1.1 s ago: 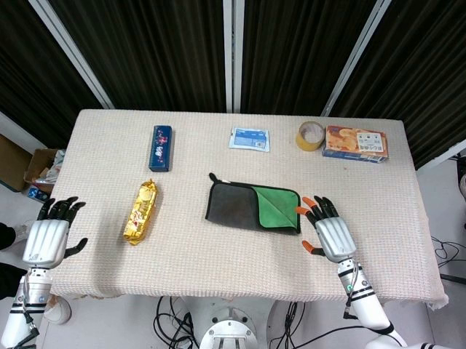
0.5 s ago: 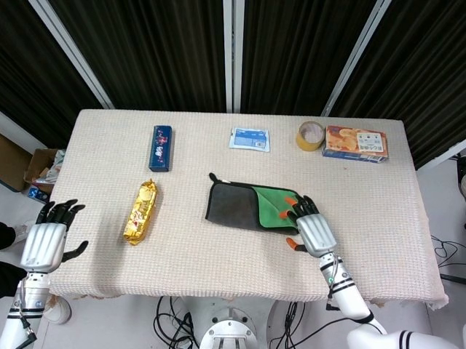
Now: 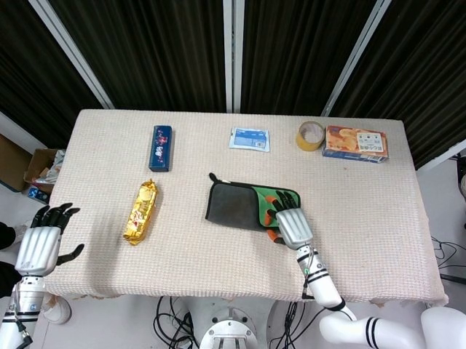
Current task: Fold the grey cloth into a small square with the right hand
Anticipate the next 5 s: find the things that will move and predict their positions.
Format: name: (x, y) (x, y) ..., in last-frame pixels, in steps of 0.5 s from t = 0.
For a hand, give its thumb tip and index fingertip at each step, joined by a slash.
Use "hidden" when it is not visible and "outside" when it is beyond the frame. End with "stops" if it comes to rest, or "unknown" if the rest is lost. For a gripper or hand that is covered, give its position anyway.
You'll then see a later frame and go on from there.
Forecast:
right robot hand: (268, 230)/(267, 222) (278, 217)/(277, 212) (304, 211)/(308, 178) (307, 217)/(298, 193) (304, 220)/(292, 201) (302, 223)/(288, 204) (299, 219)/(289, 207) (304, 213)/(298, 207) (287, 202)/(281, 196) (256, 200)/(247, 189) (233, 204)/(218, 185)

